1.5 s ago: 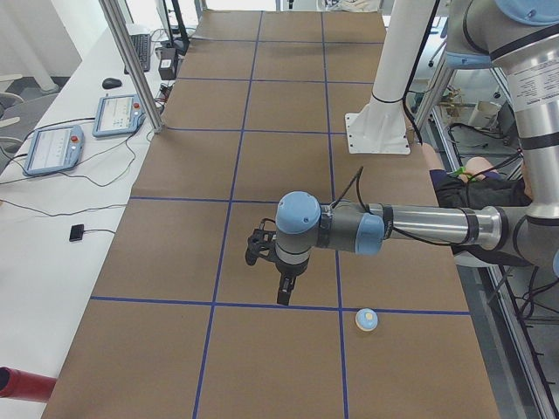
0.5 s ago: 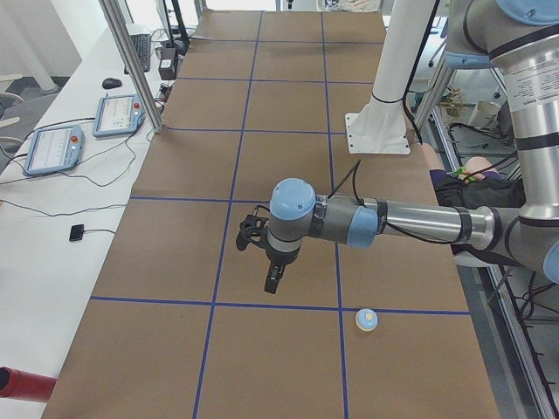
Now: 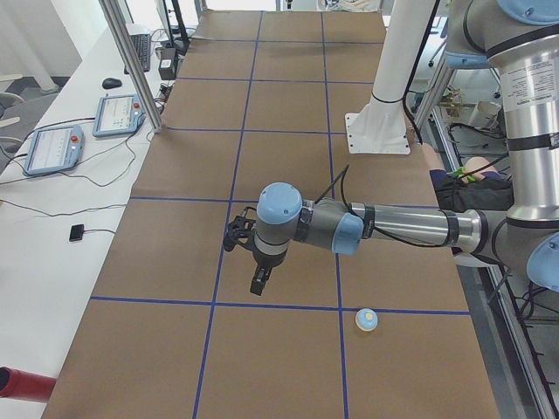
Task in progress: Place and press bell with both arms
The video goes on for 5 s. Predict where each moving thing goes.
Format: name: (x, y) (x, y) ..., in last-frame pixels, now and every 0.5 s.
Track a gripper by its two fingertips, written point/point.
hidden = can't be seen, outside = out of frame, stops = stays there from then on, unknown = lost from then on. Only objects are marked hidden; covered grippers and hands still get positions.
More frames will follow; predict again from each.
robot's left gripper: (258, 290)/(270, 262) (256, 287)/(270, 260) (279, 303)/(290, 277) (323, 325)/(332, 299) (355, 326)/(360, 299) (372, 331)/(376, 303) (372, 330)/(376, 303) (370, 334)/(374, 307) (365, 335)/(370, 309) (364, 334)/(369, 309) (368, 333)/(372, 312)

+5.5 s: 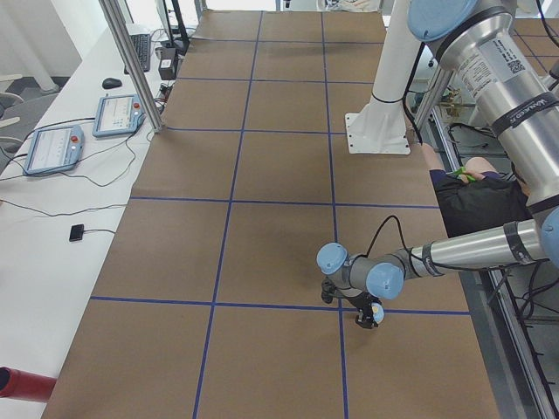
small blue bell: (373, 312) (344, 266) (315, 219) (286, 172) (263, 136) (258, 129) (255, 126) (255, 127) (254, 129) (254, 129) hidden
robot's left gripper: (375, 325)/(378, 306) (359, 290)/(363, 273) (315, 228)/(319, 213) (282, 169)/(285, 157) (262, 141)/(264, 131) (257, 134)/(257, 125) (259, 135)/(260, 126) (260, 134)/(261, 124) (253, 130)/(255, 117) (237, 126)/(241, 112) (215, 152)/(224, 135)
robot's right gripper: (287, 11)/(286, 5) (287, 11)/(286, 5) (285, 10)/(283, 4) (279, 9)/(277, 3) (275, 11)/(273, 5) (273, 11)/(272, 6) (273, 11)/(272, 6) (273, 11)/(272, 6) (271, 10)/(270, 5) (264, 14)/(261, 9) (254, 24)/(252, 19)

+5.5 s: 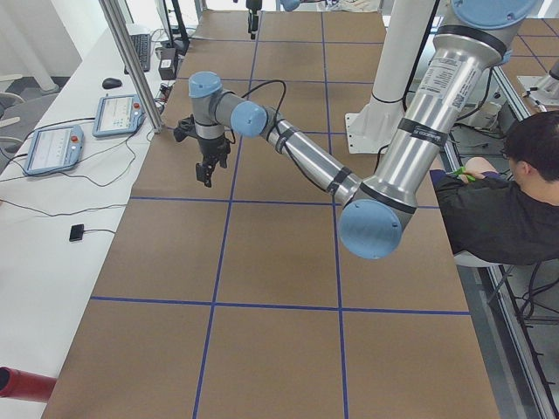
robot's left gripper: (211, 197)/(225, 179) (238, 250)/(248, 226) (267, 287)/(273, 256) (277, 295)/(281, 262) (281, 296)/(285, 263) (281, 294)/(284, 261) (281, 294)/(284, 261) (281, 294)/(284, 261) (281, 294)/(284, 261) (279, 292)/(282, 259) (270, 292)/(271, 260)
robot's right gripper: (248, 41)/(247, 36) (248, 65)/(247, 57) (243, 89)/(242, 79) (241, 109)/(241, 101) (246, 113)/(246, 113) (247, 118)/(247, 118) (248, 119)/(248, 119) (249, 121)/(249, 121) (248, 120)/(248, 120) (236, 107)/(236, 104) (226, 76)/(229, 68)

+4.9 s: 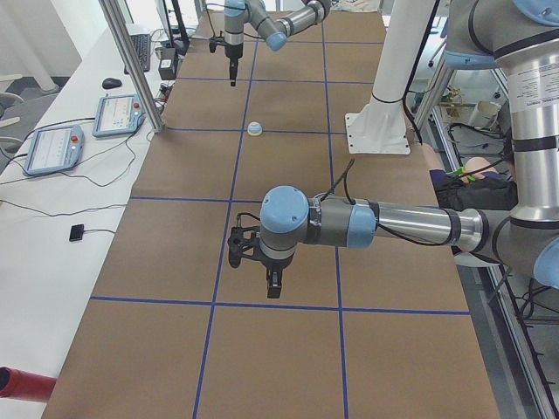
robot's left gripper: (271, 291)/(273, 258) (261, 297)/(266, 267) (262, 295)/(271, 266) (272, 295)/(280, 265) (269, 297)/(276, 266) (270, 301)/(277, 269) stops
robot's right gripper: (227, 80)/(229, 73) (228, 40)/(229, 33) (249, 16)/(248, 10) (271, 6)/(270, 0) (275, 3)/outside stops

